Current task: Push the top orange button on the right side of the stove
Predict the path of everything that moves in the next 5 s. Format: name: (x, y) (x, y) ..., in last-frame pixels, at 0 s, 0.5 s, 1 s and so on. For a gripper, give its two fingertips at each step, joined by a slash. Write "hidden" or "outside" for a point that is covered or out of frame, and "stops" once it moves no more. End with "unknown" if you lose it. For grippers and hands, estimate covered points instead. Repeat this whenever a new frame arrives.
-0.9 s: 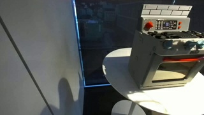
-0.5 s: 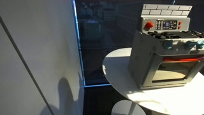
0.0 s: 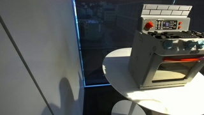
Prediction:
black robot gripper: outside (203, 18)/(203, 13) (199, 16)/(200, 11) (197, 16)/(198, 14) (198, 17)/(198, 15) (194, 19)/(194, 18) (193, 20)/(193, 19) (191, 21)/(191, 19) (188, 22)/(188, 21) (185, 23)/(185, 22) (184, 23)/(183, 22)

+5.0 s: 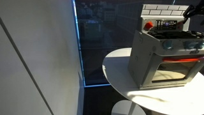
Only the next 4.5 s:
black robot gripper: (184, 23)/(183, 22) (183, 23)/(182, 22) (182, 23)/(181, 22) (182, 23)/(181, 22) (182, 24)/(181, 22) (182, 24)/(182, 23) (183, 25)/(182, 23) (184, 25)/(183, 24) (188, 26)/(189, 21) (199, 21)/(200, 16)

